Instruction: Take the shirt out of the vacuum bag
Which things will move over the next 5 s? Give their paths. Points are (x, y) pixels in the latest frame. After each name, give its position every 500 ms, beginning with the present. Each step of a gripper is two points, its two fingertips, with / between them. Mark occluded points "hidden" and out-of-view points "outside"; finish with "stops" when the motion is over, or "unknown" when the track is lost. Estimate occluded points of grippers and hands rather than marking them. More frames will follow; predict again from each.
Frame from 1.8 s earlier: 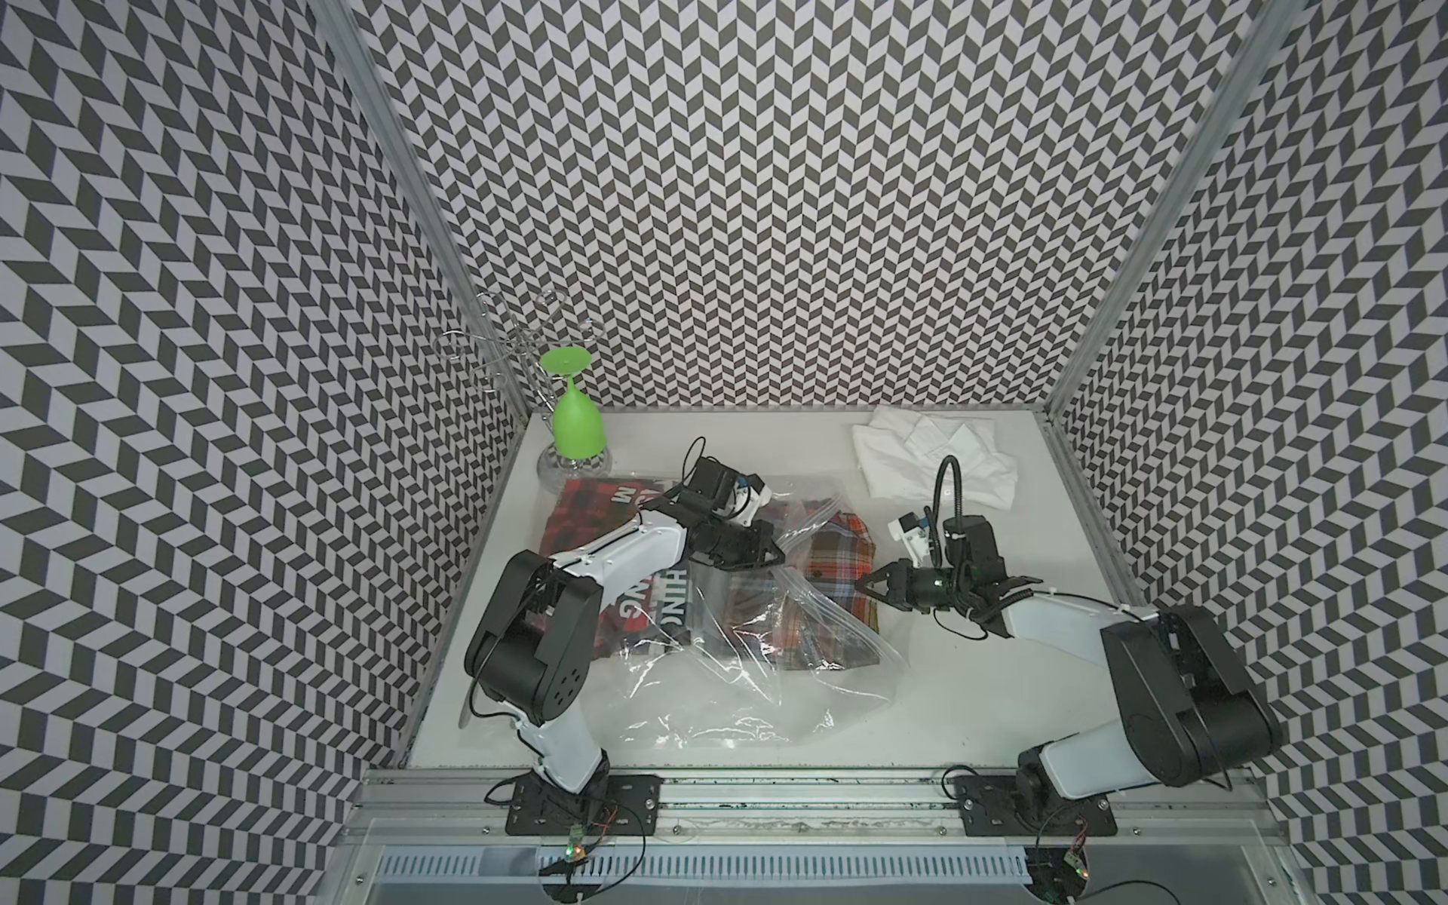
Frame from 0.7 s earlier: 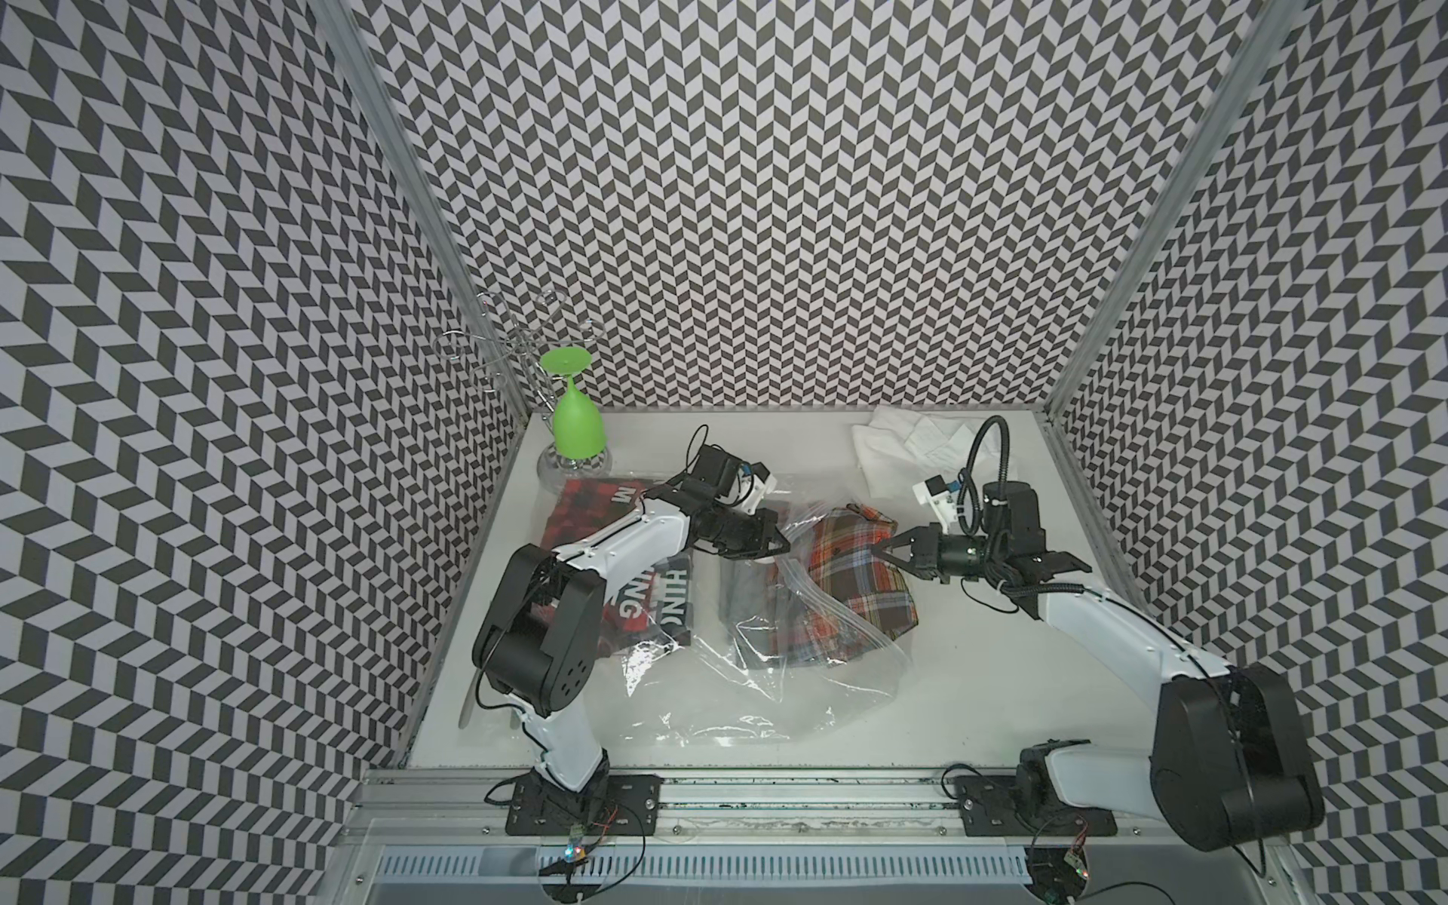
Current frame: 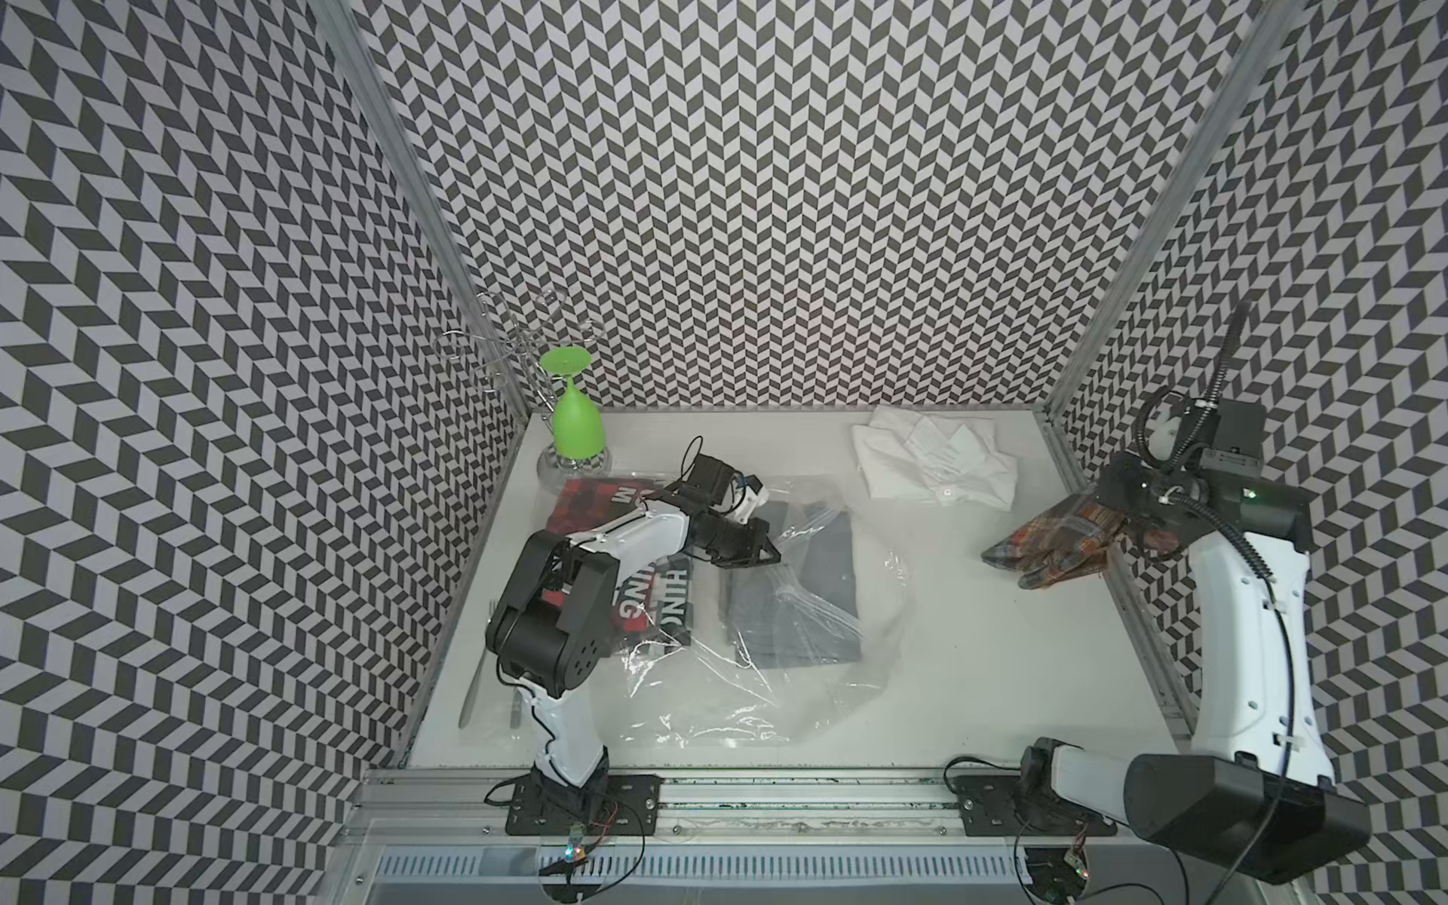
orange plaid shirt: (1075, 538) (1033, 558) (1014, 567) (1010, 570) (1019, 566) (1080, 535) (1029, 532) (969, 551) (968, 566) stops
left gripper: (781, 559)/(781, 554) (769, 569)/(769, 564) (764, 572)/(764, 568) (762, 572)/(762, 568) (760, 572)/(760, 568) (760, 572)/(760, 568) (758, 579)/(758, 575) stops
right gripper: (1095, 502)/(1093, 495) (1016, 515)/(1020, 512) (986, 522)/(993, 519) (990, 523)/(997, 521) (1006, 518)/(1012, 516) (1070, 486)/(1075, 482) (986, 522)/(996, 514) (894, 567)/(917, 556) (873, 588)/(905, 574) (887, 577)/(907, 557) (921, 579)/(926, 558)

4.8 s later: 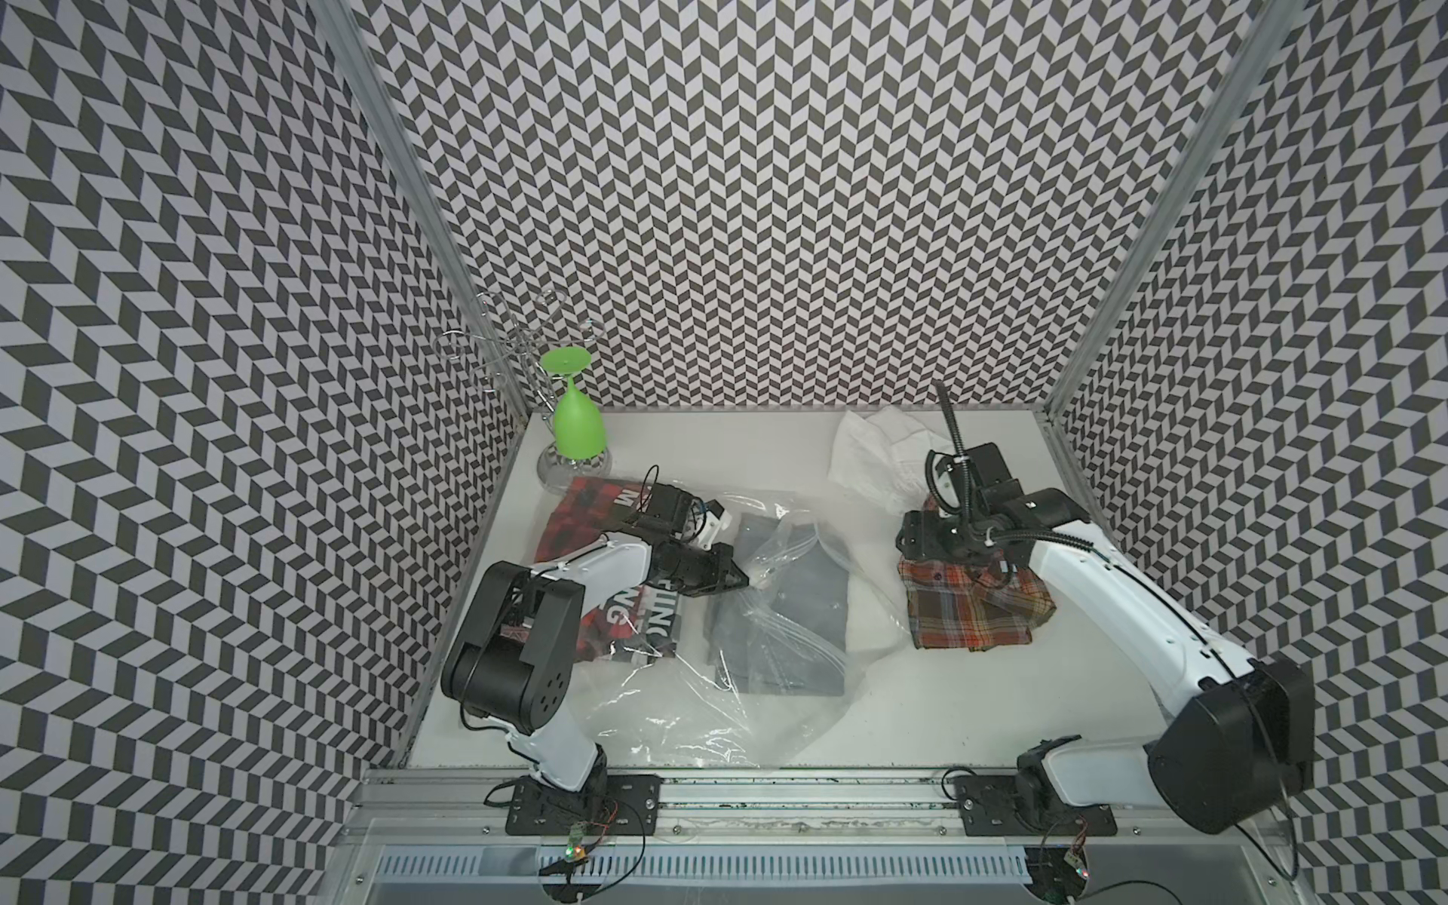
orange plaid shirt: (975, 579) (957, 570) (1002, 575) (1020, 577) (1020, 577) (1011, 588) (996, 607) (987, 613) (987, 602) (998, 563) (1000, 529)
right gripper: (905, 557)/(912, 532) (946, 613)/(948, 597) (1016, 600)/(1020, 591) (1045, 523)/(1052, 514) (1000, 519)/(1007, 501) (962, 534)/(968, 515) (929, 559)/(934, 546) (923, 578)/(928, 569) (957, 586)/(962, 577) (975, 551)/(980, 542) (988, 511)/(992, 502)

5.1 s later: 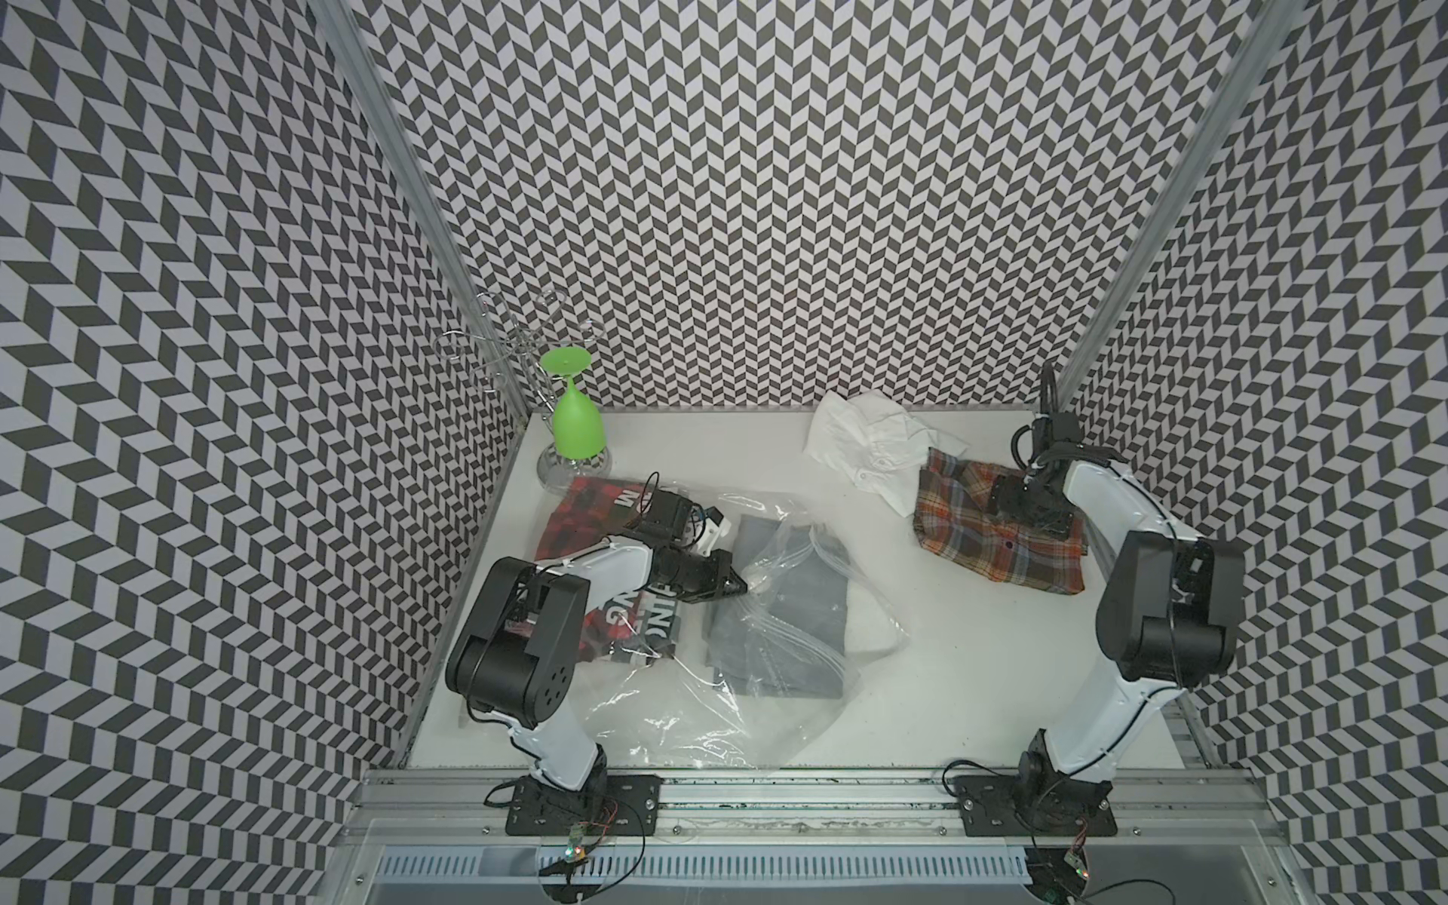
orange plaid shirt: (1000, 520) (1000, 520) (1000, 521) (1003, 519) (1002, 490) (971, 456) (940, 453) (906, 458) (890, 456) stops
right gripper: (991, 500)/(995, 491) (951, 514)/(966, 498) (907, 539)/(929, 531) (937, 536)/(947, 531) (979, 460)/(983, 453) (975, 426)/(977, 419) (932, 410)/(935, 404) (872, 401)/(876, 395) (848, 410)/(859, 390) (834, 464)/(850, 439) (856, 510)/(865, 493)

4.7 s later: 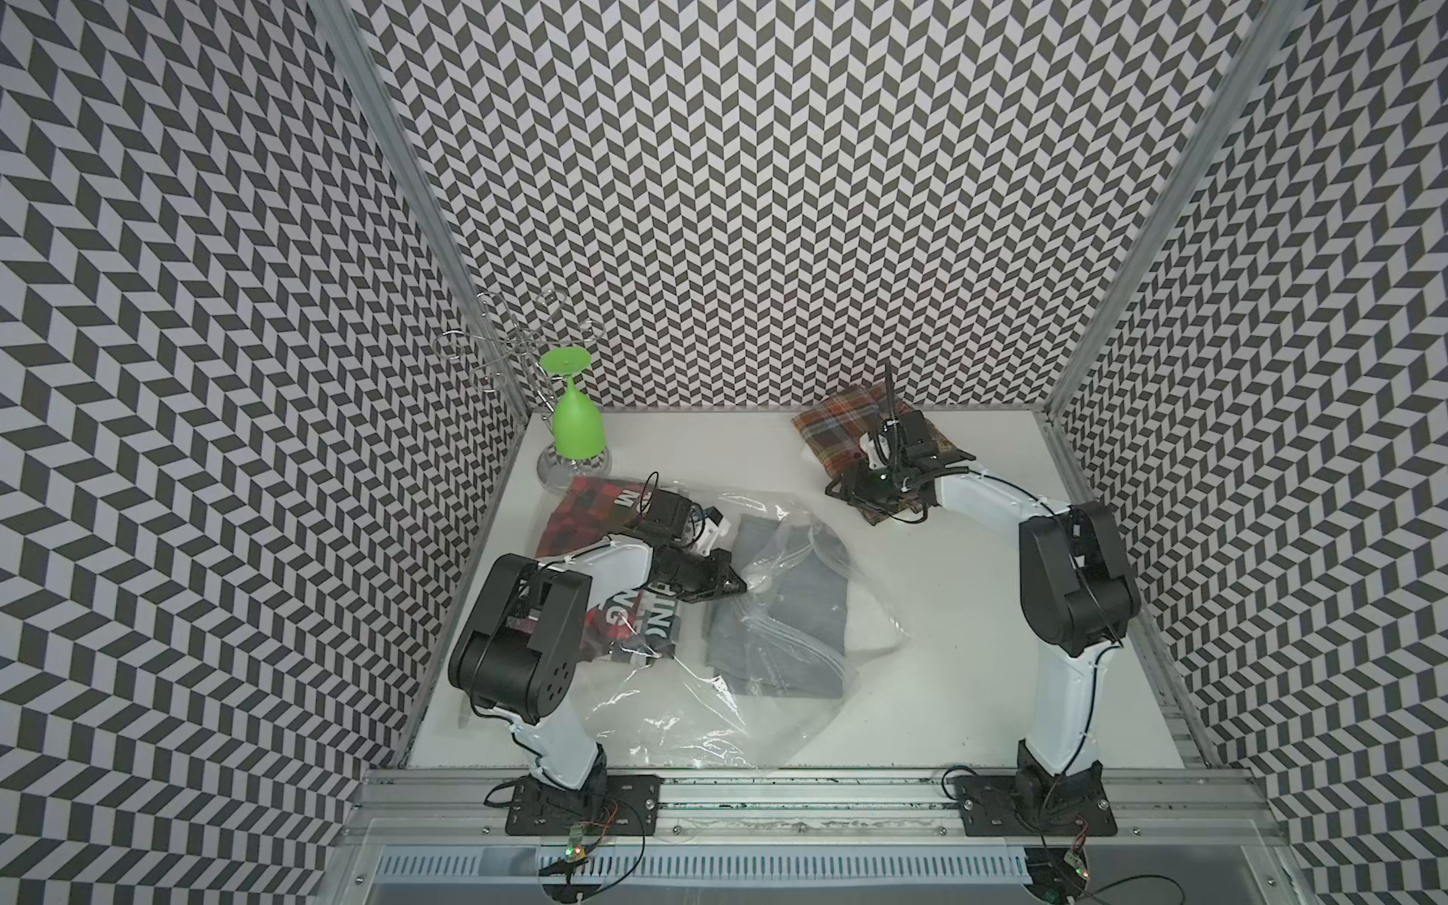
orange plaid shirt: (882, 450) (892, 446) (909, 448) stops
left gripper: (749, 591)/(749, 586) (749, 590)/(749, 586) (749, 588)/(749, 584) (770, 579)/(770, 574) (784, 572)/(784, 567) (790, 567)/(790, 563) (796, 560)/(796, 555) (799, 561)/(799, 557) (794, 578)/(794, 573) (789, 593)/(789, 589) (784, 604)/(784, 600)
right gripper: (828, 493)/(846, 471) (876, 509)/(883, 494) (930, 491)/(934, 480) (951, 489)/(955, 467) (912, 538)/(915, 520) (865, 595)/(867, 583) (847, 605)/(848, 595) (835, 593)/(835, 584) (822, 583)/(824, 574) (813, 583)/(816, 573) (811, 585)/(813, 577)

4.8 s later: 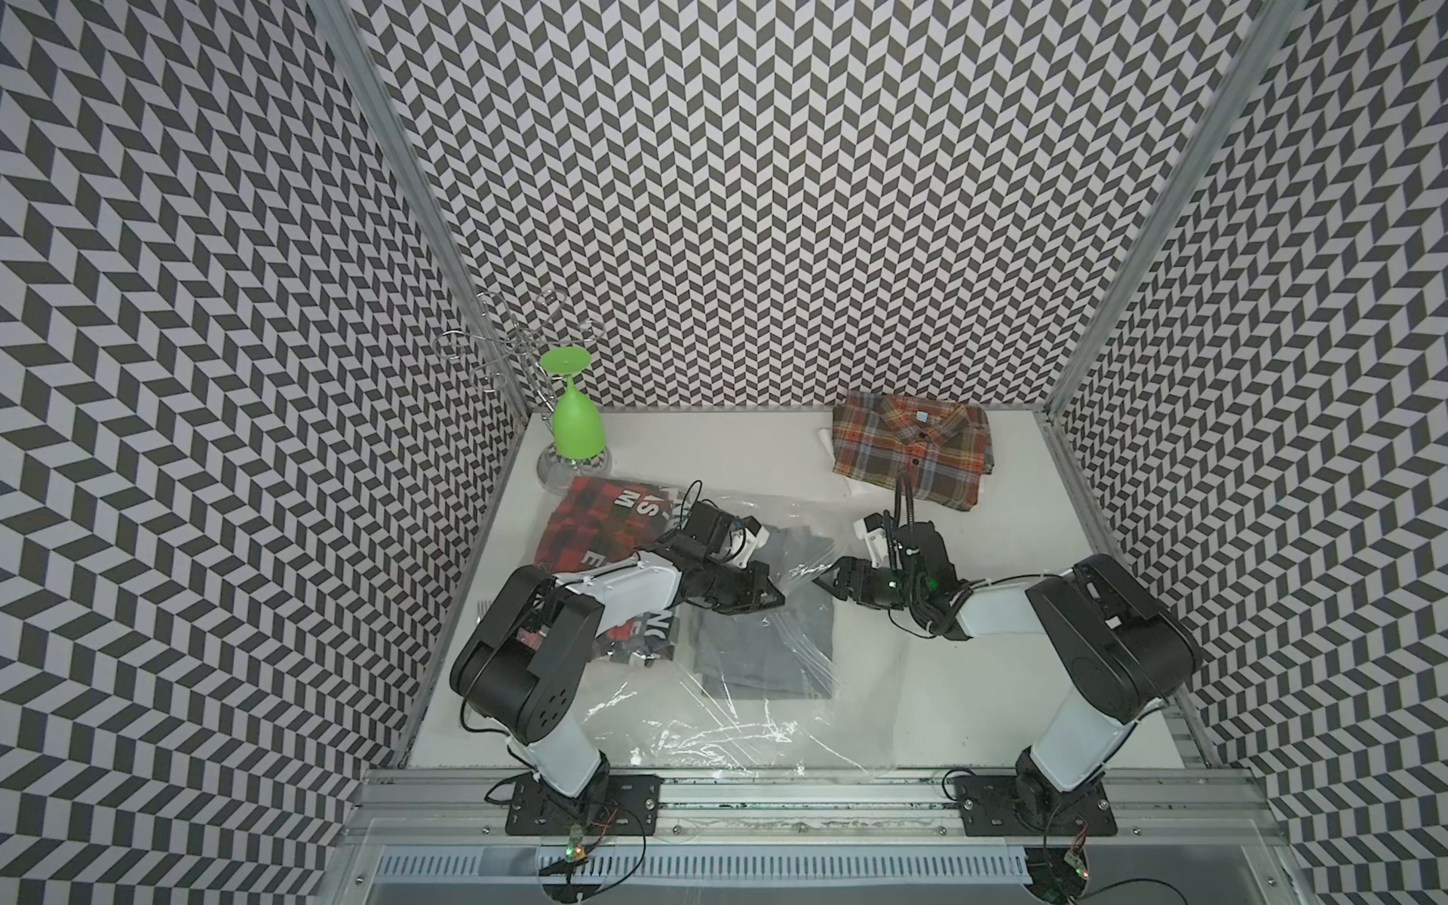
grey shirt: (765, 613) (764, 614) (763, 615) (765, 623) (798, 638) (854, 619) (928, 585) (1009, 554) (1041, 523) (1018, 525) (968, 559)
left gripper: (785, 602)/(785, 597) (782, 607)/(782, 603) (779, 613)/(779, 609) (780, 605)/(780, 600) (784, 590)/(784, 585) (785, 592)/(785, 587) (785, 593)/(785, 588) (783, 593)/(783, 588) (771, 597)/(771, 593) (763, 604)/(763, 600) (744, 618)/(744, 613)
right gripper: (812, 584)/(814, 575) (809, 587)/(811, 579) (807, 589)/(807, 584) (808, 597)/(808, 592) (841, 603)/(841, 598) (898, 583)/(899, 578) (970, 549)/(972, 544) (1043, 511)/(1045, 505) (1077, 486)/(1079, 480) (950, 502)/(957, 498) (880, 581)/(903, 570)

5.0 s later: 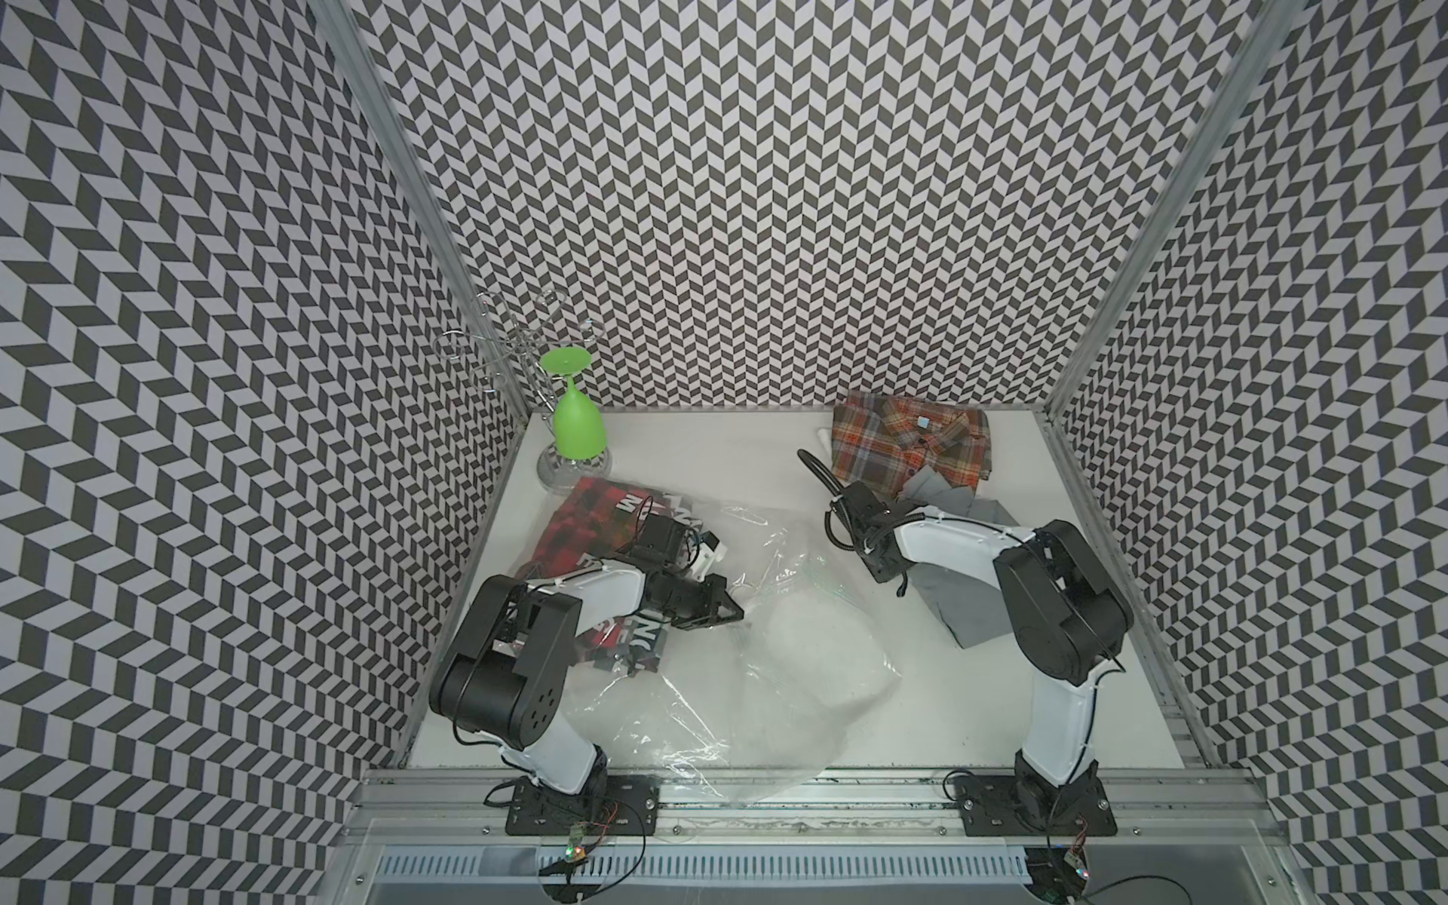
grey shirt: (968, 559) (969, 571) (970, 583) (971, 588) (971, 591) (971, 594) (971, 593) (976, 602) (987, 604) (994, 563) (995, 514)
right gripper: (880, 581)/(903, 570) (890, 555)/(907, 544) (899, 529)/(912, 517) (891, 513)/(902, 503) (885, 514)/(897, 506) (890, 523)/(902, 516) (896, 531)/(908, 528) (909, 542)/(917, 539) (929, 538)/(935, 533) (973, 497)/(976, 490) (982, 458)/(984, 451)

